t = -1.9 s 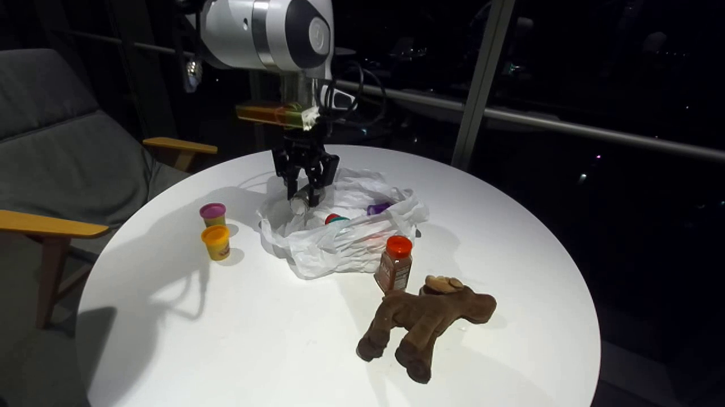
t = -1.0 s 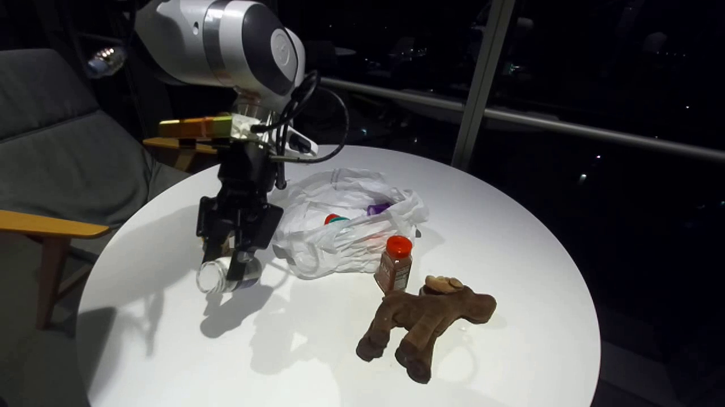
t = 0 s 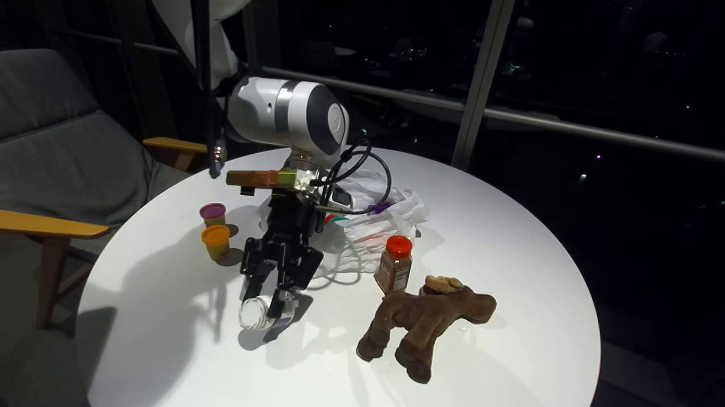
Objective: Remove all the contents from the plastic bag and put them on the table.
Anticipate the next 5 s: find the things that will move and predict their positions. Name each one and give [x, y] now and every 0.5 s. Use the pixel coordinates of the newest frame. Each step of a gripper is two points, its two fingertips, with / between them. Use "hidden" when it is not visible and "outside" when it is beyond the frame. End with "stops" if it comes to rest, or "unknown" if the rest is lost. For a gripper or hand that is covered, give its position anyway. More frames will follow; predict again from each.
white pill bottle: [267, 310] [290, 291] [276, 295] [274, 301] [271, 306] [273, 307] [280, 303] stops
gripper: [273, 317]/[250, 310] [301, 298]/[277, 291] [289, 298]/[260, 290] [283, 321]/[255, 313] [279, 321]/[251, 314] [293, 315]/[248, 305] [307, 291]/[260, 285] [323, 235]/[278, 234] [330, 194]/[293, 193] [348, 191]/[315, 190] [356, 213]/[321, 214]

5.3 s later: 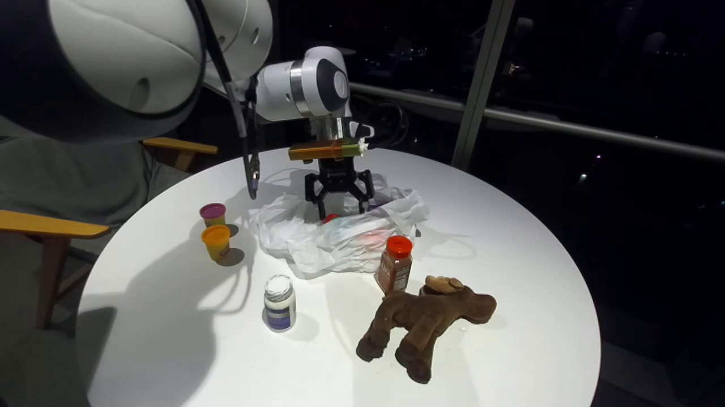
small red toy fruit: [332, 222] [332, 222] [328, 222] [335, 195] [334, 166] [309, 163] [265, 200] [217, 247] [233, 287] [264, 274] [262, 276]
gripper: [362, 218]/[325, 220] [355, 225]/[317, 225] [342, 228]/[321, 227] [348, 203]/[327, 203] [347, 169]/[328, 168] [322, 165]/[306, 164] [272, 193]/[259, 188] [225, 253]/[213, 245] [241, 297]/[227, 286] [266, 266]/[244, 251] [282, 240]/[254, 222]

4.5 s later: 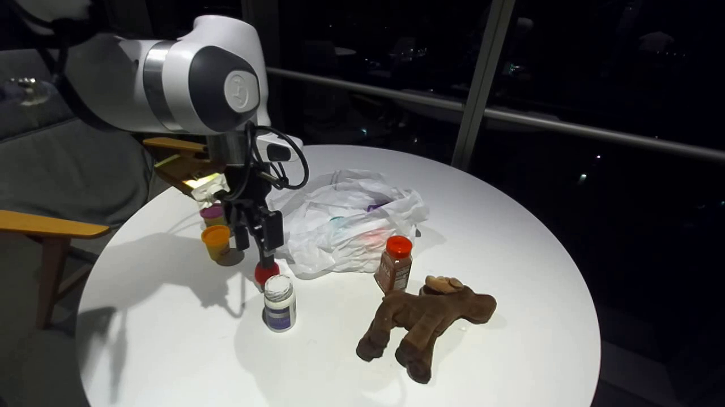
gripper: [267, 264]/[244, 249] [284, 238]/[256, 220] [316, 217]/[286, 202] [332, 209]/[303, 196] [358, 214]/[332, 199] [368, 221]/[343, 205] [380, 224]/[359, 211] [387, 221]/[363, 206] [385, 223]/[366, 209] [386, 218]/[375, 210] [378, 215]/[367, 207]

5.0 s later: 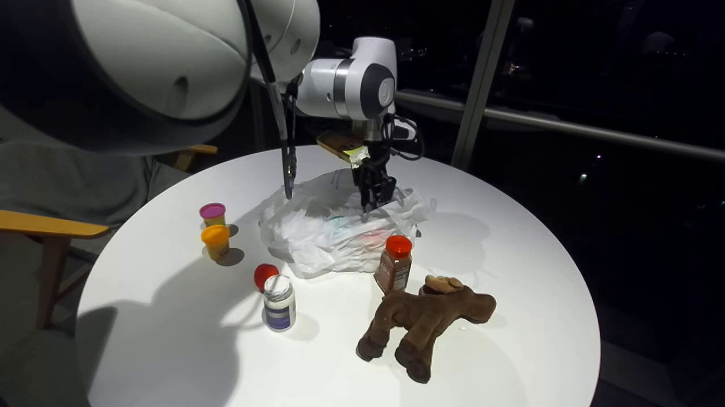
purple plastic container: [375, 206] [334, 166] [328, 171] [325, 183] [323, 230] [323, 276] [332, 292] [340, 285] [340, 290] stops
gripper: [378, 215]/[367, 207] [335, 168]/[322, 162] [323, 168]/[310, 163] [325, 180]/[315, 176] [323, 205]/[315, 200] [312, 284]/[306, 273] [329, 292]/[323, 277] [334, 287]/[328, 271] [333, 295]/[324, 274] [354, 258]/[337, 236] [353, 211]/[325, 199]

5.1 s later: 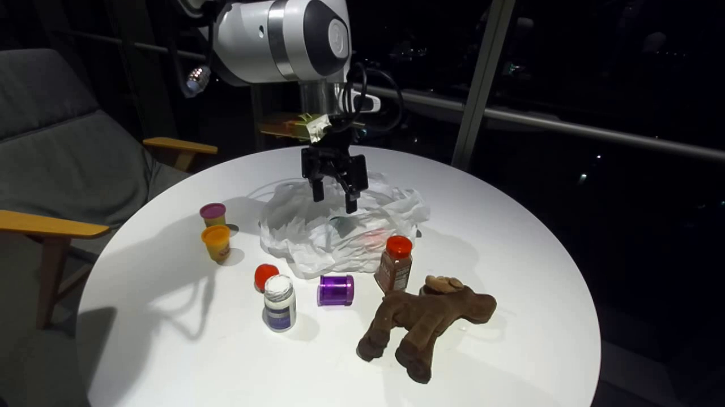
gripper: [352, 212]/[321, 202] [353, 222]/[314, 219] [363, 214]/[323, 223] [369, 201]/[334, 216] [371, 207]/[336, 223] [363, 209]/[325, 218] [365, 218]/[324, 223] [366, 224]/[330, 227] [356, 230]/[342, 231] [366, 232]/[334, 233] [373, 228]/[333, 230]

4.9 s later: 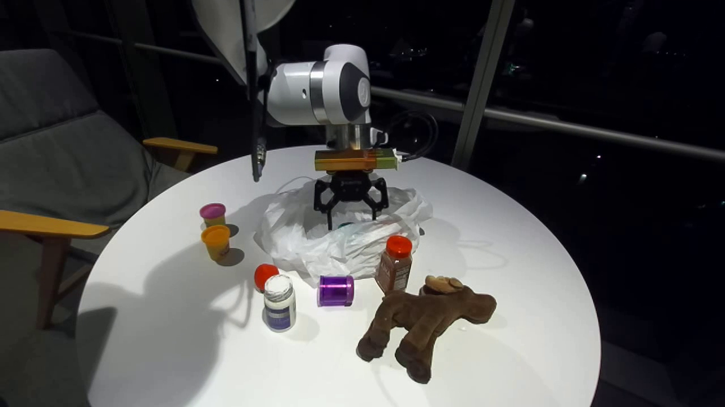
play-dough tub with teal lid: [347, 233] [347, 233] [355, 233] [356, 231] [347, 232] [337, 233] [320, 236] [268, 250] [216, 263] [219, 273] [220, 276]
gripper: [373, 228]/[333, 230] [374, 233]/[333, 234] [372, 241]/[342, 241] [369, 241]/[346, 241] [371, 235]/[346, 234] [359, 238]/[332, 236] [339, 237]/[311, 235] [271, 235]/[241, 234] [233, 263]/[207, 261] [232, 283]/[209, 280] [255, 257]/[219, 251]

